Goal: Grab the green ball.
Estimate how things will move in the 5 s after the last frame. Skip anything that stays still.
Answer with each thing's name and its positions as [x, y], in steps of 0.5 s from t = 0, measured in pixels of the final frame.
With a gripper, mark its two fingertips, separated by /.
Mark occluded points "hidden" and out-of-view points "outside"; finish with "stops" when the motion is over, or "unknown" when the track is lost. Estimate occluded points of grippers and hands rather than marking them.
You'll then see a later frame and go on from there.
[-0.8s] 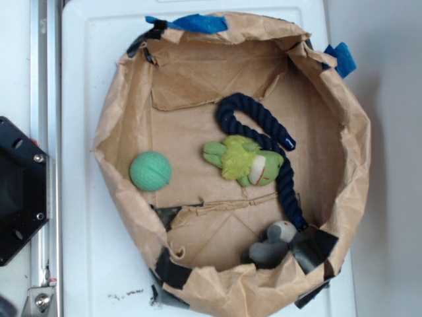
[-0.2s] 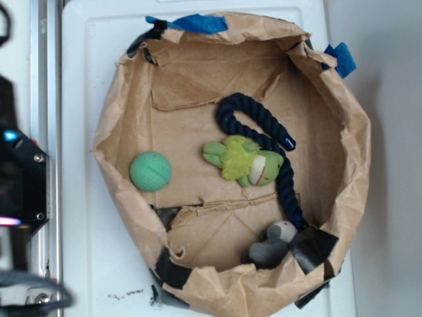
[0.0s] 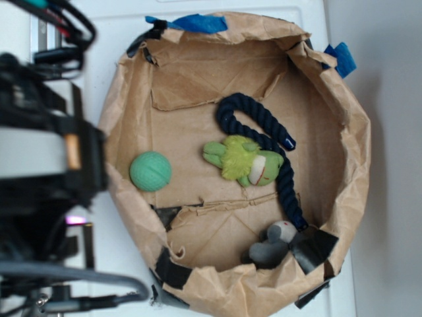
black robot gripper: [76, 129]/[78, 220] [125, 119]/[128, 204] [170, 114]/[173, 192] [168, 118]/[173, 190] [164, 122]/[170, 191] [159, 127]/[167, 193] [154, 135]/[160, 196] [153, 142]/[152, 199] [153, 149]/[151, 194] stops

